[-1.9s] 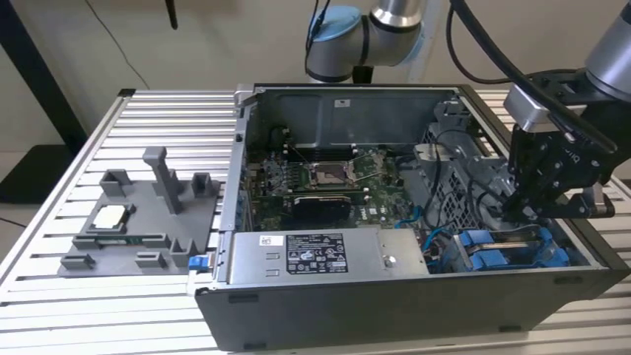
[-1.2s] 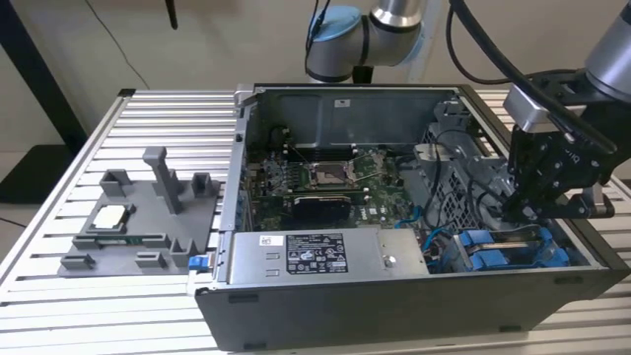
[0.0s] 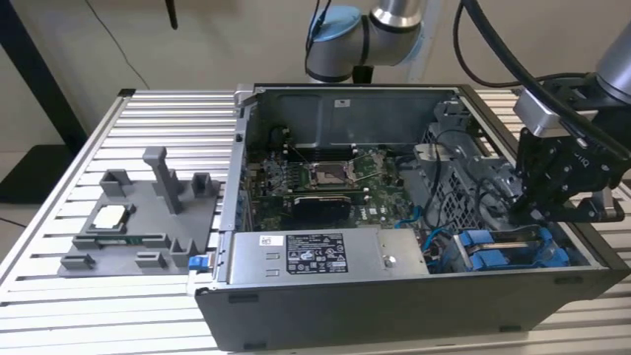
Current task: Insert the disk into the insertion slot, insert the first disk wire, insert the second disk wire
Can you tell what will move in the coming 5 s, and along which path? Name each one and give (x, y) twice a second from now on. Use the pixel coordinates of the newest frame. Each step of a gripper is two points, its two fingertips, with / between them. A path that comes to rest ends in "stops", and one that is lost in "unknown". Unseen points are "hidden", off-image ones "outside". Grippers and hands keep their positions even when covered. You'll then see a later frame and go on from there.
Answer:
gripper: (518, 216)/(523, 222) (520, 218)/(524, 225) (522, 220)/(526, 227) (522, 222)/(526, 228) (521, 223)/(525, 229) (521, 224)/(525, 230) (521, 225)/(525, 232) (522, 226)/(525, 233) (521, 227)/(525, 234) (520, 224)/(527, 236) (525, 218)/(532, 230)

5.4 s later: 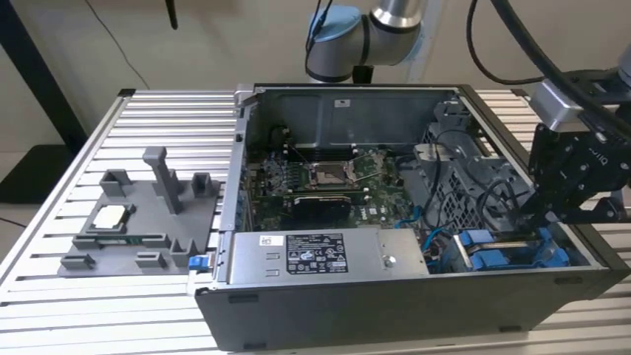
gripper: (528, 213)/(536, 225) (535, 204)/(543, 216) (542, 194)/(551, 206) (543, 194)/(551, 206) (548, 193)/(557, 205) (554, 193)/(563, 205) (557, 192)/(566, 204) stops

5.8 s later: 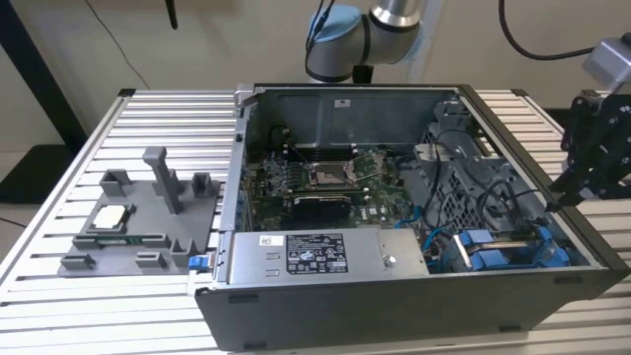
black disk cable: (505, 198) (505, 198) (505, 198) (505, 198) (503, 196) (500, 194) (498, 192) (496, 190) (490, 188) (482, 186) (478, 185)
gripper: (558, 191)/(566, 202) (558, 192)/(566, 204) (555, 195)/(563, 207) (552, 198)/(559, 209) (552, 202)/(554, 206) (553, 200)/(555, 204) (553, 195)/(555, 199) (540, 194)/(542, 198) (525, 193)/(527, 197) (509, 193)/(511, 197) (500, 194)/(502, 198)

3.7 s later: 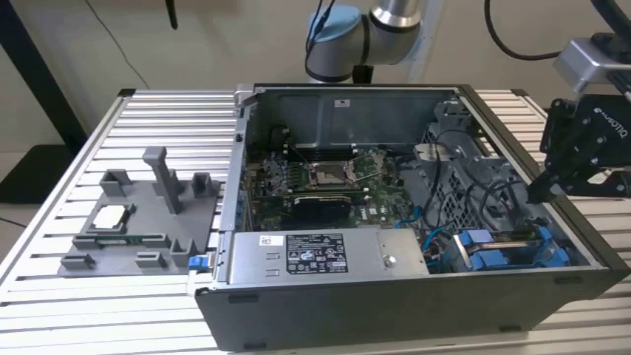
black disk cable: (495, 189) (487, 187) (480, 185) (477, 185) (476, 186) (476, 187) (476, 188) (476, 190) (477, 192) stops
gripper: (534, 193)/(536, 197) (519, 192)/(521, 196) (504, 193)/(506, 197) (499, 194)/(501, 199) (499, 195)/(501, 199) (499, 195)/(501, 199) (499, 199)/(501, 203) (499, 202)/(501, 207) (501, 206)/(503, 210) (504, 210)/(506, 214) (507, 215)/(509, 219)

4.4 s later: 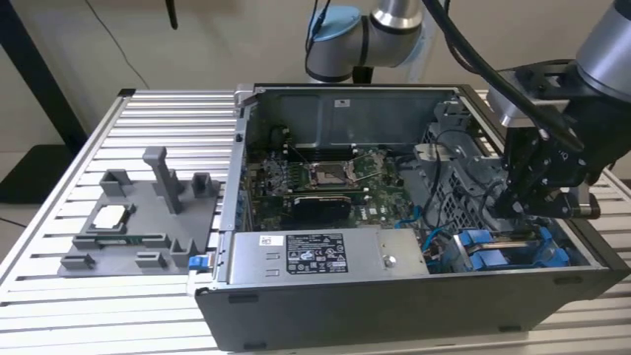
gripper: (504, 209)/(506, 213) (507, 214)/(509, 219) (509, 218)/(511, 222) (509, 221)/(511, 225) (509, 222)/(512, 227) (509, 223)/(512, 227) (510, 224)/(512, 228) (510, 224)/(513, 228) (509, 227)/(511, 231) stops

